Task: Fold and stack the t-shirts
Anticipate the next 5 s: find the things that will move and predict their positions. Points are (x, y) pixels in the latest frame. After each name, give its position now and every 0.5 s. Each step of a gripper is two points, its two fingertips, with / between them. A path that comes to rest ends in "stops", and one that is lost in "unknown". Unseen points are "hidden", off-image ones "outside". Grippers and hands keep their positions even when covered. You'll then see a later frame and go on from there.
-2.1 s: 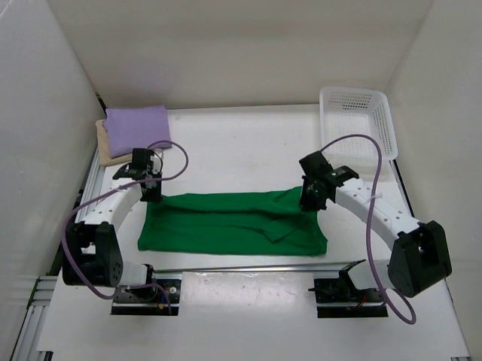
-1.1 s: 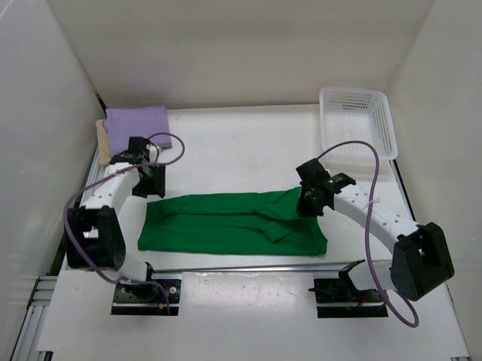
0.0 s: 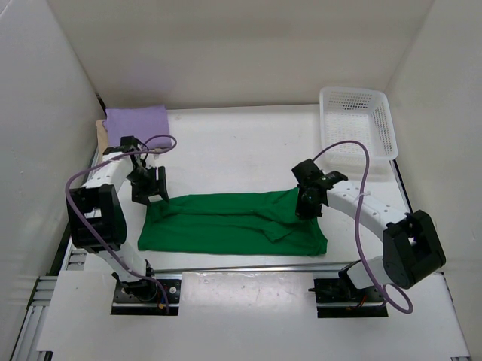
robot's left gripper: (150, 205)/(169, 201) (154, 210)/(164, 207) (156, 213)/(158, 212) (149, 188)/(151, 188) (151, 176)/(153, 176) (154, 218)/(156, 218) (153, 218)/(155, 218) (146, 213)/(157, 215) (235, 187)/(247, 196) (264, 196)/(273, 203) (268, 206)/(276, 214)
robot's right gripper: (301, 217)/(301, 217) (302, 218)/(302, 218) (302, 216)/(302, 216) (299, 183)/(299, 183) (305, 171)/(305, 171) (306, 212)/(306, 212) (303, 214)/(303, 214) (303, 221)/(303, 221) (301, 223)/(301, 223) stops

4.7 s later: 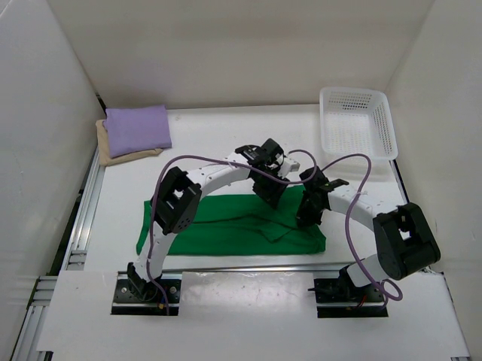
robot's left gripper: (268, 202)/(276, 209) (267, 205)/(275, 212) (269, 211)/(270, 212) (269, 207)/(270, 208) (266, 210)/(266, 211) (258, 225)/(261, 229) (255, 241)/(259, 245) (243, 230)/(247, 234) (198, 208)/(204, 209) (162, 212)/(169, 212) (136, 208)/(144, 206)
robot's right gripper: (299, 224)/(299, 224) (299, 224)/(299, 224) (299, 224)/(299, 224) (304, 218)/(304, 218) (305, 219)/(305, 219) (304, 227)/(311, 230) (293, 217)/(293, 217) (274, 220)/(274, 220) (272, 235)/(272, 235) (274, 238)/(274, 238) (291, 192)/(291, 192)

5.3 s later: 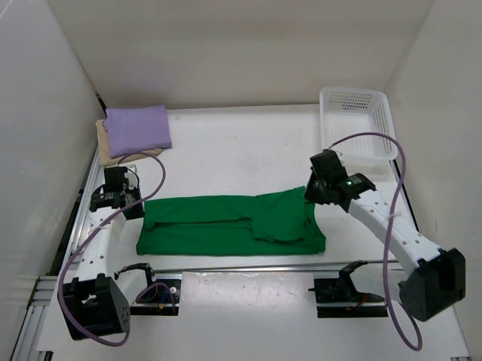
green t-shirt: (236, 223) (236, 223) (226, 210) (221, 203) (221, 203) (217, 202) (213, 190) (224, 175) stops
robot's left gripper: (133, 216)/(141, 214) (140, 212)/(148, 212) (123, 214)/(132, 213) (120, 223)/(129, 221) (122, 212)/(131, 211) (125, 208)/(133, 206) (126, 209)/(135, 207) (130, 210)/(139, 210) (120, 202)/(133, 200) (93, 203)/(124, 195) (94, 216)/(126, 207)
robot's right gripper: (305, 195)/(306, 195) (289, 195)/(289, 195) (278, 179)/(278, 179) (247, 111)/(250, 113) (285, 171)/(292, 176) (286, 178)/(293, 184) (274, 150)/(274, 150) (265, 118)/(271, 126) (264, 136)/(277, 144) (223, 231)/(240, 235) (218, 239)/(219, 240)

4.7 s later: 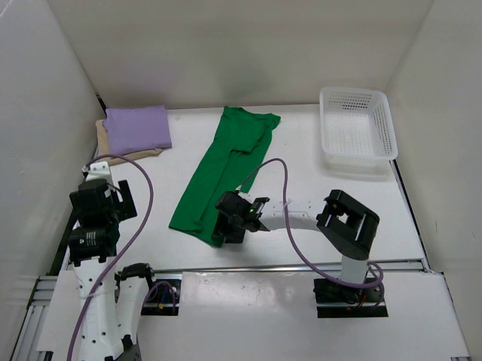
green t-shirt: (224, 175) (228, 177) (233, 181) (237, 186) (240, 188) (240, 188) (240, 184) (242, 171) (242, 159) stops
robot's left gripper: (93, 213)/(125, 204) (102, 209)/(134, 203) (150, 177)/(173, 178) (190, 226)/(208, 232) (187, 251)/(205, 254) (199, 253)/(203, 254) (205, 246)/(206, 246) (214, 199)/(215, 199) (216, 162)/(217, 163) (208, 148)/(218, 150) (223, 157)/(231, 160)
robot's right gripper: (213, 235)/(226, 240) (229, 242)/(229, 242) (252, 254)/(260, 256) (262, 252)/(274, 254) (257, 252)/(268, 253) (251, 255)/(261, 256) (254, 258)/(254, 258) (262, 197)/(262, 197) (267, 156)/(267, 156) (270, 150)/(276, 152) (271, 175)/(271, 175)

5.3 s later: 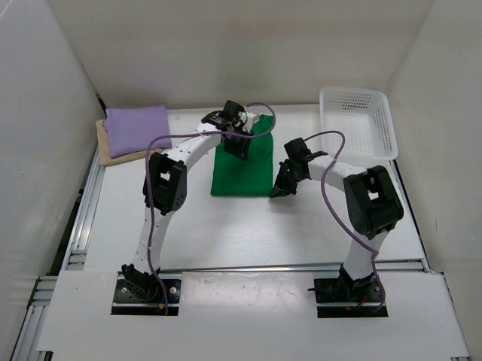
green t-shirt: (243, 156) (243, 156) (243, 156) (242, 167) (239, 188) (239, 207) (241, 201) (243, 198) (243, 192) (243, 192) (242, 187)
robot's left gripper: (238, 155)/(246, 158) (208, 180)/(223, 184) (206, 188)/(220, 191) (214, 200)/(215, 200) (196, 218)/(198, 218) (195, 226)/(196, 226) (203, 192)/(204, 192) (211, 175)/(212, 175) (205, 165)/(215, 166) (216, 158)/(226, 161) (212, 167)/(222, 169)
robot's right gripper: (270, 195)/(271, 196) (265, 195)/(277, 201) (267, 191)/(272, 195) (271, 194)/(271, 194) (272, 227)/(272, 227) (274, 238)/(274, 238) (277, 204)/(277, 204) (280, 187)/(280, 187) (278, 171)/(289, 176) (272, 172)/(272, 172) (269, 168)/(269, 168)

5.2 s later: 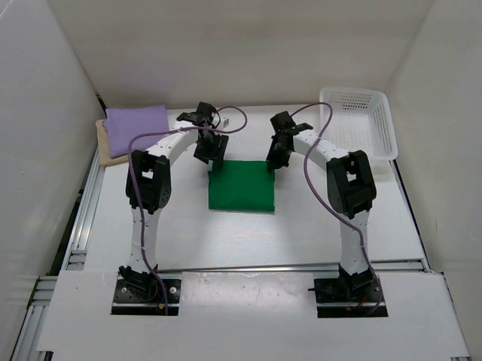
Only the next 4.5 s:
green t-shirt: (242, 186) (242, 186) (242, 186) (241, 184) (220, 164) (188, 140) (156, 120) (137, 129) stops
robot's left gripper: (208, 162)/(223, 166) (200, 182)/(219, 186) (207, 193)/(223, 192) (223, 197)/(224, 196) (199, 156)/(201, 156) (172, 117)/(173, 117) (139, 110)/(141, 110) (106, 124)/(125, 123) (117, 139)/(142, 140) (133, 194)/(162, 199)
robot's right gripper: (269, 168)/(270, 168) (269, 188)/(279, 192) (266, 196)/(272, 199) (264, 196)/(270, 199) (275, 190)/(283, 193) (281, 190)/(289, 193) (285, 196)/(294, 199) (287, 196)/(295, 199) (290, 191)/(300, 194) (307, 208)/(327, 216)

